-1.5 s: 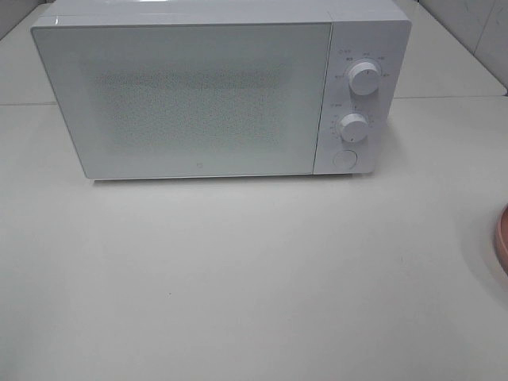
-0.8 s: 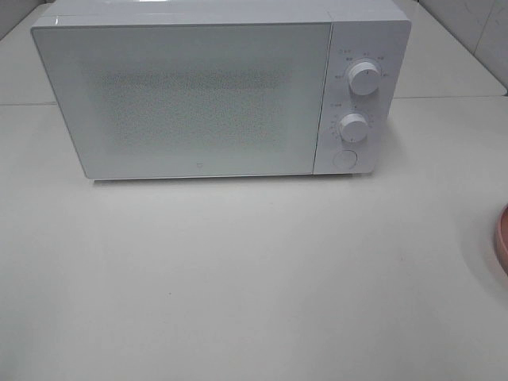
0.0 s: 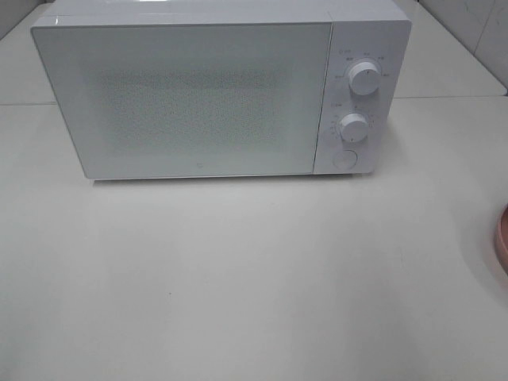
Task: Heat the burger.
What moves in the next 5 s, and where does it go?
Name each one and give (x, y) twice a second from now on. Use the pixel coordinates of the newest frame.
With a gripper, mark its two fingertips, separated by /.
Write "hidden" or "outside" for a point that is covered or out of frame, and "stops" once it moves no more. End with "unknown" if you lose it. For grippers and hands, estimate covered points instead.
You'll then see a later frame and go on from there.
black robot gripper: outside outside outside (469, 130)/(446, 179) (431, 168)/(409, 191) (383, 171)/(375, 176) (352, 162)/(347, 165) (345, 160)/(340, 163) (343, 157)/(339, 161) stops

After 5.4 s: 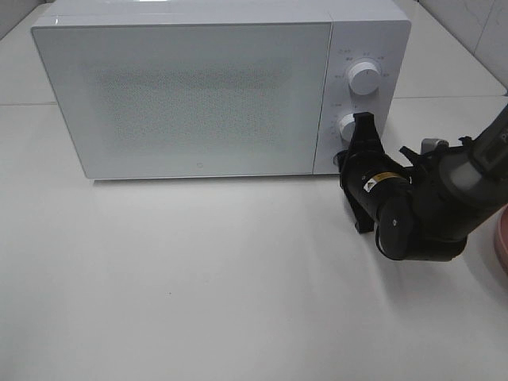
white microwave door: (192, 103) (192, 103) (183, 127) (136, 170) (108, 189) stops
black robot gripper: (344, 154)/(340, 157) (344, 154)/(339, 157) (344, 154)/(338, 157) (344, 154)/(338, 157) (347, 153)/(342, 156) (345, 162)/(341, 165) (369, 169)/(363, 172) (382, 193)/(372, 200) (410, 200)/(392, 219) (478, 194)/(455, 231) (504, 215)/(484, 255)

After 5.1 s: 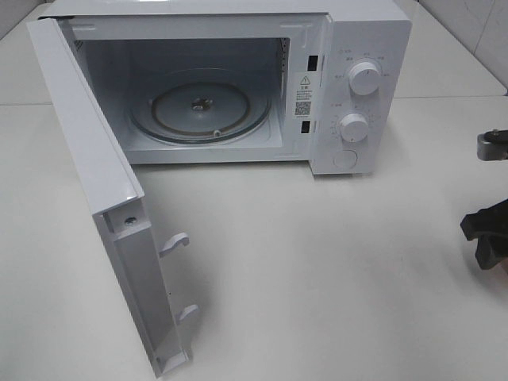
pink plate: (505, 240) (505, 240) (505, 240) (505, 240) (505, 240) (502, 245) (499, 246) (496, 242) (480, 242) (418, 245) (355, 238)
burger: hidden hidden hidden hidden hidden hidden hidden hidden (473, 194) (380, 202) (312, 208)
black robot gripper: (506, 221)/(488, 260) (502, 234)/(479, 265) (500, 244)/(475, 268) (503, 252)/(492, 264) (503, 254)/(495, 263) (491, 252)/(483, 263) (489, 257)/(480, 270) (505, 274)/(498, 286) (492, 286)/(487, 300) (453, 287)/(452, 302) (404, 279)/(405, 293)

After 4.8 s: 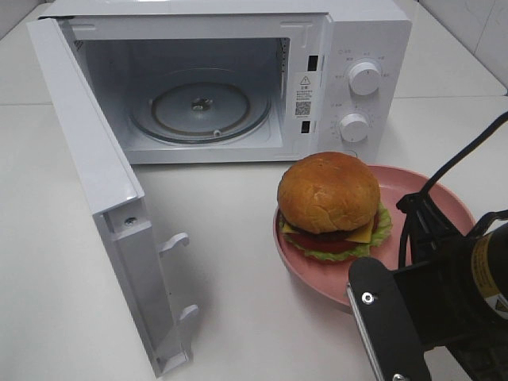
pink plate: (375, 240) (325, 234) (276, 210) (237, 190) (236, 183) (229, 172) (223, 160) (215, 149) (200, 137) (184, 123) (178, 116)
burger: (332, 207) (283, 210) (238, 186) (203, 165) (203, 158) (197, 148) (191, 139) (184, 129) (171, 116) (156, 103) (146, 97)
black robot gripper: (423, 283)/(424, 297) (375, 274)/(375, 287) (321, 245)/(322, 258) (278, 221)/(280, 233) (277, 212)/(279, 223) (267, 198)/(269, 209) (257, 184)/(259, 195) (246, 170)/(247, 181) (229, 156)/(231, 167) (211, 142)/(212, 152) (198, 137)/(200, 146)

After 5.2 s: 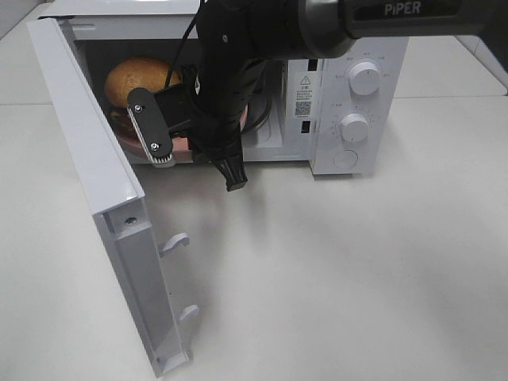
pink plate: (179, 115) (187, 100) (190, 97) (194, 95) (198, 92) (197, 94) (196, 97) stops
burger: (144, 97) (158, 81) (163, 78) (168, 76) (173, 73) (173, 75) stops
black robot gripper: (194, 137)/(196, 146) (200, 120)/(202, 129) (203, 117)/(205, 126) (206, 114)/(207, 123) (209, 110)/(210, 120) (207, 113)/(208, 123) (205, 116)/(206, 126) (202, 119)/(204, 129) (202, 113)/(204, 144) (202, 108)/(206, 146) (205, 103)/(210, 147)

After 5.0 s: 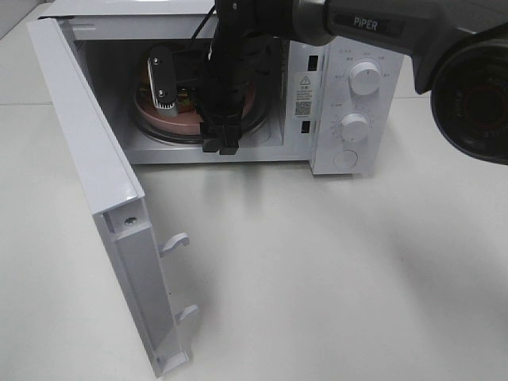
black robot gripper: (205, 103)/(210, 147) (208, 102)/(214, 150) (210, 103)/(215, 152) (213, 105)/(218, 155) (222, 109)/(229, 161) (238, 117)/(244, 172) (254, 124)/(260, 182) (298, 145)/(304, 213) (382, 169)/(378, 236) (444, 175)/(431, 228) outside

